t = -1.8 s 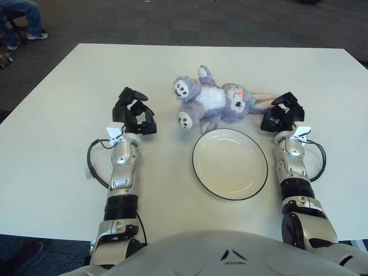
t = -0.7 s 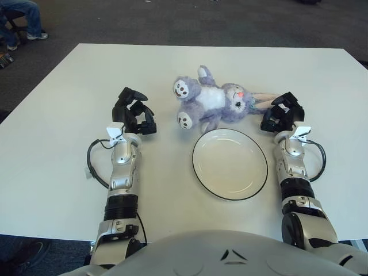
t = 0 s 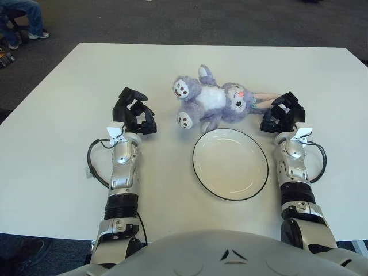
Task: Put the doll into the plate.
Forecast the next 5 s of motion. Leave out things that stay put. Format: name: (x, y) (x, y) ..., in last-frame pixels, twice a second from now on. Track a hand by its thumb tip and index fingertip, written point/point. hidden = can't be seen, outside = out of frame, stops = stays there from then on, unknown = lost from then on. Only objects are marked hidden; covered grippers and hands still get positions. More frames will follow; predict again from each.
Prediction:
right robot hand: (269, 109)/(272, 104) (270, 106)/(273, 99) (275, 102)/(278, 95) (277, 99)/(279, 92) (278, 96)/(280, 88) (274, 94)/(276, 84) (266, 95)/(270, 80) (258, 98)/(260, 70) (250, 100)/(250, 61) (244, 102)/(241, 54) (243, 105)/(236, 58)

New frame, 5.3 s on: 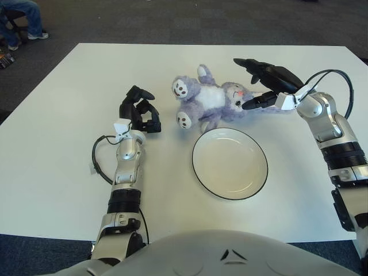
right robot hand: (242, 107)/(233, 60) (242, 110)/(230, 66) (241, 112)/(227, 72) (241, 114)/(224, 75) (239, 114)/(223, 77) (236, 114)/(221, 78) (233, 114)/(220, 79) (230, 113)/(219, 78) (227, 111)/(219, 77) (224, 110)/(219, 75) (223, 109)/(219, 75)

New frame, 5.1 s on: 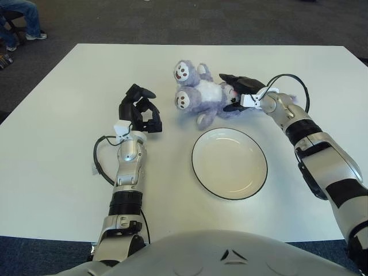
purple plush rabbit doll: (214, 95) (215, 96) (215, 97) (216, 99) (218, 100) (221, 101) (224, 101) (226, 98) (229, 91) (231, 82) (235, 73)
right robot hand: (223, 109)/(219, 75) (226, 110)/(221, 80) (228, 111)/(223, 84) (231, 112)/(225, 88) (233, 113)/(227, 89) (235, 114)/(229, 90) (237, 113)/(231, 89) (239, 111)/(235, 87) (241, 107)/(239, 82) (243, 101)/(244, 74) (245, 97)/(249, 67)

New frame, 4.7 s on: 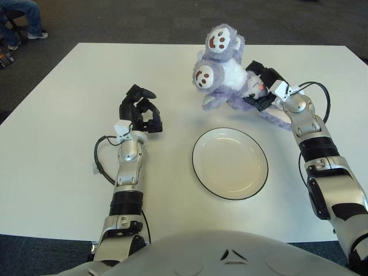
purple plush rabbit doll: (232, 78) (236, 70) (240, 67) (242, 79) (242, 99) (241, 117) (240, 126) (239, 132) (238, 138) (235, 139) (232, 139)
right robot hand: (243, 98)/(246, 71) (246, 97)/(251, 65) (248, 99)/(257, 65) (252, 111)/(259, 74) (261, 127)/(255, 85) (264, 137)/(260, 98) (263, 142)/(261, 105) (262, 146)/(255, 109) (262, 150)/(248, 112) (261, 152)/(245, 113) (260, 152)/(242, 113)

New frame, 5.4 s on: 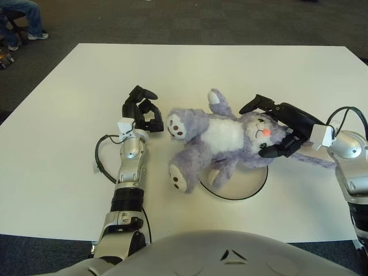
purple plush rabbit doll: (229, 139) (229, 138) (230, 133) (231, 128) (233, 123) (226, 124) (226, 136) (228, 146) stops
right robot hand: (259, 153)/(240, 113) (262, 152)/(242, 111) (265, 147)/(246, 104) (265, 141)/(251, 94) (265, 138)/(255, 84) (263, 135)/(253, 83) (263, 136)/(249, 86) (264, 140)/(246, 90) (267, 134)/(255, 84) (273, 119)/(270, 74) (280, 103)/(289, 65)

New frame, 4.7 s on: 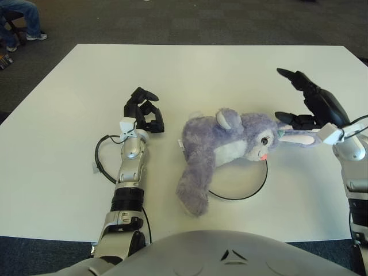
purple plush rabbit doll: (229, 147) (229, 147) (229, 147) (229, 147) (227, 147) (224, 146) (221, 146) (216, 144) stops
left robot hand: (158, 109)/(159, 100) (156, 108)/(158, 98) (157, 108)/(158, 98) (156, 108)/(157, 98) (154, 108)/(155, 98) (154, 108)/(155, 97) (154, 108)/(155, 97) (154, 108)/(155, 97) (151, 106)/(151, 95) stops
right robot hand: (275, 114)/(277, 70) (283, 96)/(297, 62) (286, 81)/(296, 61) (290, 94)/(294, 87) (280, 94)/(282, 91) (271, 96)/(273, 94) (263, 101)/(265, 98) (262, 103)/(262, 100) (267, 99)/(268, 97) stops

